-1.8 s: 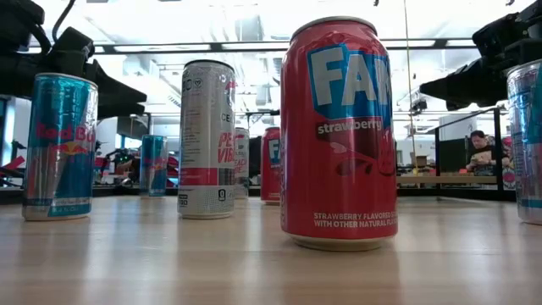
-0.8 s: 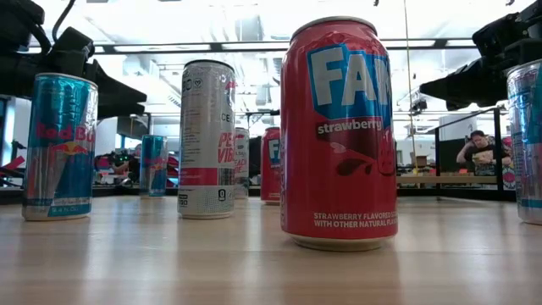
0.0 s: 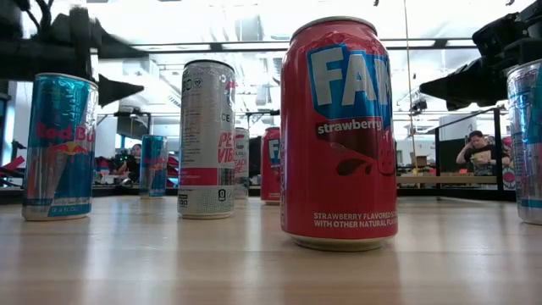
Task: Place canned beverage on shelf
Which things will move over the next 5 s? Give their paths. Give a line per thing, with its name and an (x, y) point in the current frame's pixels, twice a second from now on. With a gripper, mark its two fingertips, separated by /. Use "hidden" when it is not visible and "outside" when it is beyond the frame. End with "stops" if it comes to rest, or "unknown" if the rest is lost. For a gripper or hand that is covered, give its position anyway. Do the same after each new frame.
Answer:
robot's left gripper: (144, 85)/(148, 56) (144, 74)/(142, 31) (140, 80)/(144, 41) (149, 57)/(144, 12) (171, 48)/(174, 11) (172, 38)/(183, 21) (210, 42)/(213, 41) (230, 76)/(232, 74) (235, 98)/(239, 99) (238, 96)/(241, 99) (248, 89)/(248, 82)
robot's right gripper: (422, 105)/(422, 105) (417, 97)/(417, 97) (414, 68)/(414, 68) (415, 53)/(415, 53) (414, 54)/(414, 54) (410, 61)/(410, 61) (391, 48)/(391, 48) (386, 39)/(386, 39) (385, 47)/(385, 47) (382, 57)/(382, 57) (376, 65)/(376, 65)

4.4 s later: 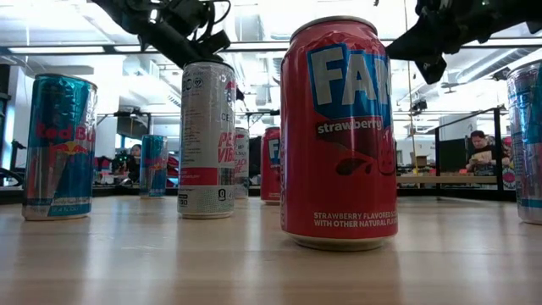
white Celsius peach can: (235, 164) (235, 164) (235, 164) (235, 164) (235, 164) (235, 164) (235, 164) (235, 164) (235, 164) (235, 164) (235, 141)
robot's left gripper: (237, 97)/(242, 98) (244, 93)/(244, 90) (262, 73)/(260, 56) (257, 82)/(255, 70) (226, 104)/(230, 112) (233, 108)/(240, 110) (237, 124)/(245, 125) (235, 132)/(244, 133) (237, 134)/(246, 134) (237, 136)/(243, 135) (235, 115)/(243, 114)
robot's right gripper: (382, 55)/(382, 55) (377, 62)/(377, 62) (374, 66)/(374, 66) stops

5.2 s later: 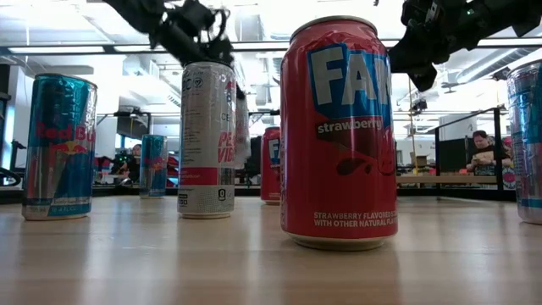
white Celsius peach can: (235, 130) (259, 73) (278, 33) (299, 15) (317, 20) hidden hidden hidden hidden hidden hidden
robot's left gripper: (235, 96)/(242, 94) (253, 42)/(259, 36) (270, 8)/outside outside outside (325, 32)/(334, 24) (336, 68)/(346, 64) (341, 83)/(351, 78) (344, 84)/(352, 78) (346, 92)/(354, 88) (347, 93)/(356, 89)
robot's right gripper: (373, 69)/(373, 69) (369, 47)/(369, 47) (387, 3)/(387, 3) outside outside outside outside outside outside outside outside

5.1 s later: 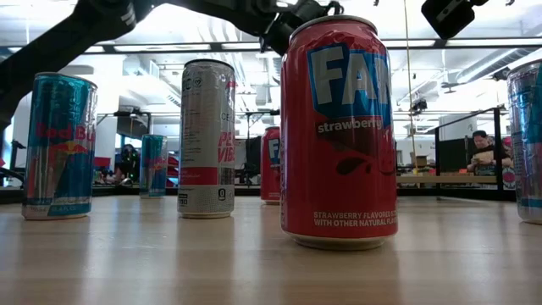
robot's left gripper: (346, 98)/(354, 94) (348, 96)/(357, 91) (341, 82)/(349, 76) (332, 90)/(341, 85) (323, 100)/(332, 97) (321, 106)/(330, 103) (320, 108)/(330, 105) (320, 108)/(330, 105) (320, 78)/(329, 73) (306, 26)/(311, 17) (258, 3)/outside
robot's right gripper: outside outside outside outside outside outside outside outside outside (389, 27)/(389, 27) (369, 50)/(370, 50)

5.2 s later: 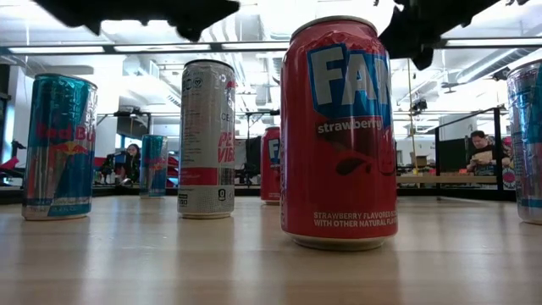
robot's left gripper: (235, 7)/outside (208, 9)/outside (210, 19)/(210, 9) (210, 20)/(211, 10) (210, 20)/(211, 10) (210, 20)/(211, 10) (211, 21)/(211, 10) (211, 21)/(211, 10) (210, 22)/(211, 11) (209, 32)/(213, 27) (211, 30)/(214, 24)
robot's right gripper: (362, 60)/(362, 60) (350, 69)/(350, 70) (342, 91)/(342, 91) (341, 111)/(341, 111) (336, 123)/(336, 123) (329, 129)/(329, 129) (335, 128)/(335, 128) (325, 127)/(325, 127) (330, 127)/(330, 127) (319, 118)/(319, 118) (338, 132)/(338, 132)

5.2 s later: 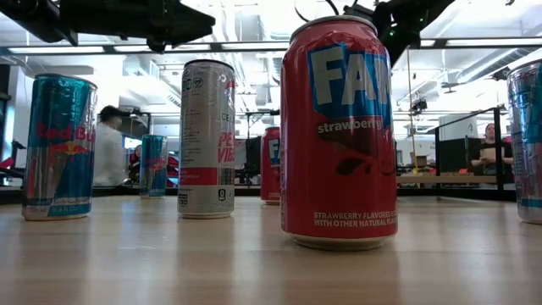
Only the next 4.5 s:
robot's right gripper: (333, 128)/(333, 128) (324, 120)/(324, 120) (323, 127)/(323, 127) (317, 120)/(317, 120) (312, 131)/(312, 131) (309, 132)/(309, 132) (319, 131)/(319, 131) (316, 132)/(316, 132) (324, 131)/(324, 131) (309, 117)/(309, 117)

